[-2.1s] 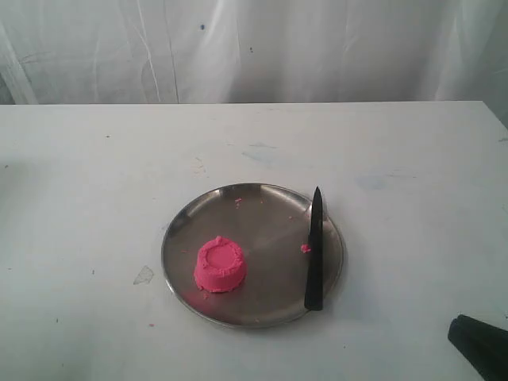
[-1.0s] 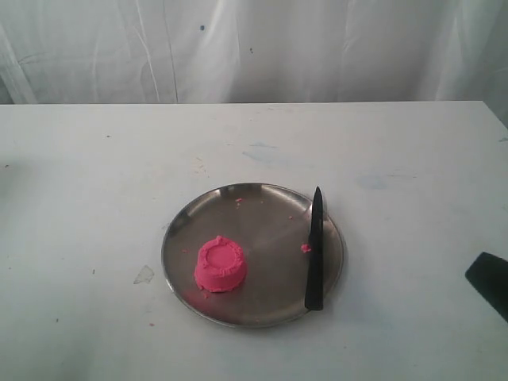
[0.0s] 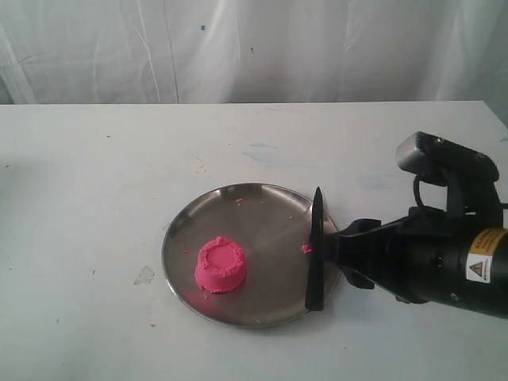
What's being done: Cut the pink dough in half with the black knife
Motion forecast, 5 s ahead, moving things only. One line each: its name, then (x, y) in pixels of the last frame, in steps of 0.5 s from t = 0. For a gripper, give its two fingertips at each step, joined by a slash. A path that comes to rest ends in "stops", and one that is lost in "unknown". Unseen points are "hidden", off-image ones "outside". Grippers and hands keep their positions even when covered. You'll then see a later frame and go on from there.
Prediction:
black knife: (315, 252) (315, 252) (315, 252) (315, 252) (315, 252) (315, 252) (315, 252) (308, 253) (295, 251) (287, 250) (287, 250)
robot's right gripper: (323, 248)/(361, 253) (324, 215)/(361, 219) (385, 109)/(432, 100) (295, 219)/(325, 226) (312, 264)/(339, 272) (305, 253)/(331, 262) (292, 260)/(318, 268) (287, 262)/(312, 271) (275, 265)/(298, 279) (285, 249)/(310, 261) (281, 229)/(306, 241)

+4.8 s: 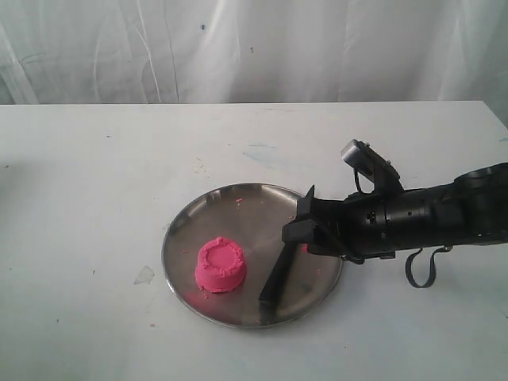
black knife: (287, 250) (287, 250) (287, 250) (287, 250) (286, 247) (286, 240) (287, 249) (293, 256) (295, 260) (301, 271) (300, 267)
robot's right gripper: (281, 235)/(306, 247) (285, 229)/(310, 242) (273, 255)/(300, 266) (267, 260)/(294, 272) (274, 267)/(289, 273) (287, 245)/(295, 246) (290, 247)/(297, 248) (303, 268)/(309, 265) (306, 274)/(312, 271) (308, 296)/(320, 288) (307, 288)/(317, 283)

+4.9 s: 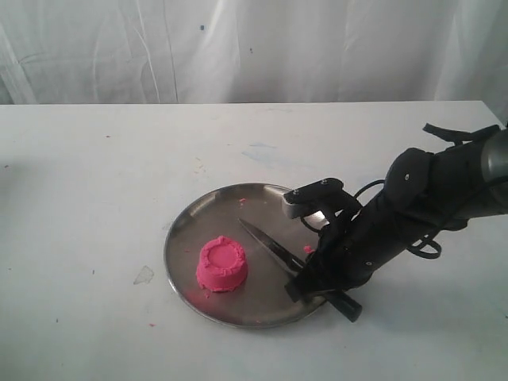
black knife: (302, 271) (290, 255) (277, 251) (271, 254) (264, 258) (260, 264) (263, 264) (263, 270) stops
robot's left gripper: outside outside (58, 220)/(61, 219) (149, 184)/(151, 184) (176, 202)/(178, 201) (178, 202)/(180, 202) (190, 216)/(192, 216) (197, 206)/(199, 205) (201, 215)/(203, 215) (202, 231)/(204, 231) (205, 241)/(208, 241)
robot's right gripper: (308, 292)/(317, 287) (309, 259)/(318, 252) (287, 269)/(295, 259) (281, 277)/(289, 267) (280, 277)/(288, 267) (268, 286)/(276, 275) (274, 281)/(282, 270) (274, 288)/(282, 278) (274, 297)/(282, 286) stops

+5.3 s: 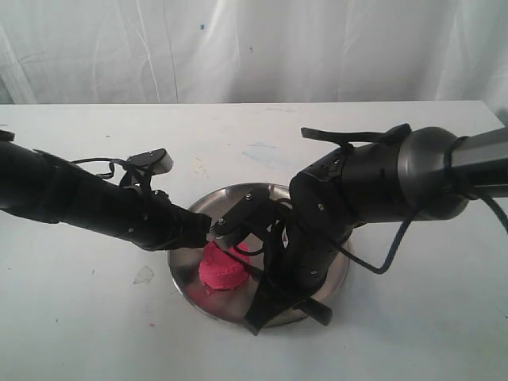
black knife: (264, 276) (266, 283) (267, 285) (269, 291) (283, 281) (292, 275) (283, 286) (268, 301) (284, 282) (268, 275) (260, 284)
pink dough: (225, 264) (225, 265) (225, 266) (225, 272) (236, 268) (241, 266) (239, 267) (229, 274) (233, 271) stops
robot's left gripper: (204, 244)/(206, 244) (202, 248)/(204, 247) (200, 249)/(202, 249) (194, 207)/(197, 207) (201, 209)/(203, 209) (202, 210)/(205, 210) (203, 210)/(205, 210) (203, 210)/(205, 210) (203, 210)/(206, 210) (204, 211)/(206, 211) (200, 207)/(202, 207)
robot's right gripper: (277, 306)/(285, 296) (281, 314)/(288, 304) (282, 317)/(289, 306) (286, 321)/(293, 310) (301, 305)/(307, 295) (309, 298)/(316, 287) (301, 310)/(308, 299) (287, 329)/(294, 318) (305, 304)/(311, 292) (277, 299)/(285, 289) (271, 315)/(281, 302)

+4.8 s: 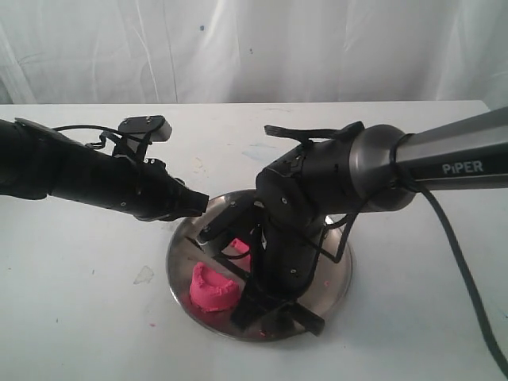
robot's left gripper: (201, 209)/(204, 209) (193, 178)/(195, 178) (151, 164)/(154, 164) (104, 199)/(107, 199) (93, 252)/(95, 252) (98, 266)/(100, 267) stops
robot's right gripper: (272, 309)/(280, 299) (277, 308)/(292, 289) (274, 231)/(279, 227) (302, 212)/(302, 212) (347, 224)/(347, 224) (349, 231)/(349, 231) (354, 226)/(354, 226) (477, 243)/(477, 243) (480, 287)/(480, 287) stops

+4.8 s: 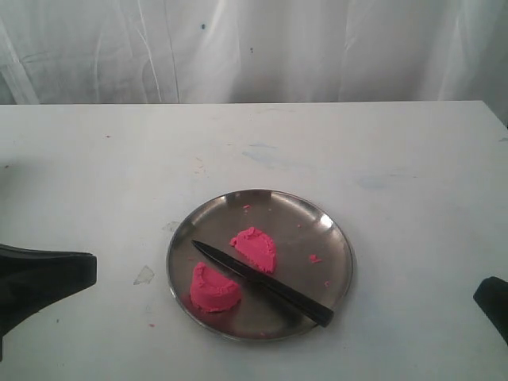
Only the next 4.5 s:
robot's left gripper: (98, 266)/(100, 267) (97, 266)/(100, 267) (27, 266)/(29, 268) outside outside outside outside outside stops

